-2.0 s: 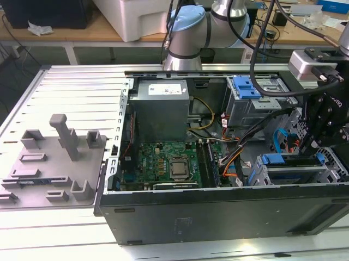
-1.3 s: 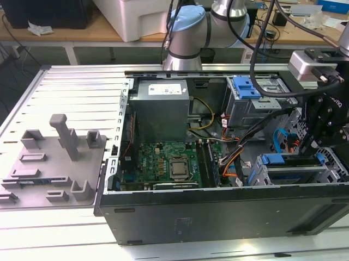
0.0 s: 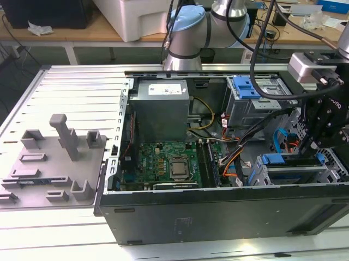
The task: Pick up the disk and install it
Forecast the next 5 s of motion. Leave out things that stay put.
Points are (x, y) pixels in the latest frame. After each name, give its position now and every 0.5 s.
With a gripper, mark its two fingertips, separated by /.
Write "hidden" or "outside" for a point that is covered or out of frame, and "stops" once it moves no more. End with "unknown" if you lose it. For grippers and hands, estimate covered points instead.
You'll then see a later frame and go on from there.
gripper: (306, 150)/(308, 153) (306, 151)/(308, 154) (306, 151)/(307, 154) (305, 152)/(307, 154) (305, 152)/(307, 155) (305, 153)/(306, 155) (304, 153)/(306, 156) (304, 153)/(306, 156) (304, 151)/(307, 155) (305, 139)/(315, 154) (302, 132)/(318, 155)

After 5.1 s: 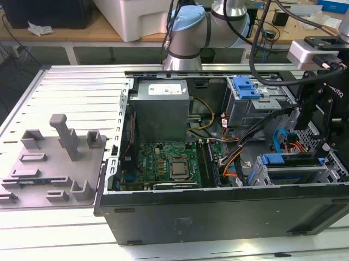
gripper: (301, 131)/(318, 155) (298, 130)/(315, 155) (297, 130)/(315, 155) (297, 130)/(314, 155) (297, 130)/(314, 155) (297, 131)/(315, 156) (298, 127)/(316, 151) (292, 121)/(310, 143) (291, 122)/(309, 143) (289, 123)/(306, 143) (284, 125)/(300, 143)

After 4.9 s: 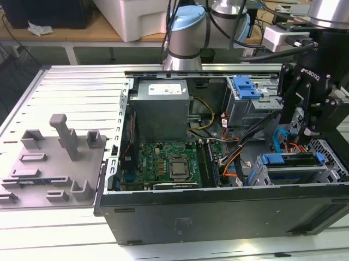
gripper: (285, 124)/(302, 143) (284, 127)/(297, 142) (284, 127)/(297, 142) (284, 127)/(294, 143) (285, 127)/(295, 143) (286, 130)/(297, 145) (286, 128)/(297, 143) (289, 133)/(295, 140) stops

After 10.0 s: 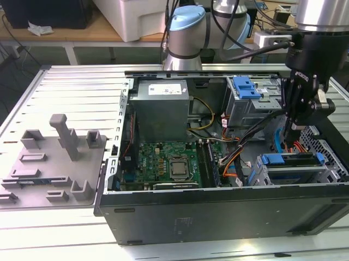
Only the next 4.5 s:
gripper: (289, 137)/(291, 139) (294, 139)/(296, 141) (298, 142)/(299, 145) stops

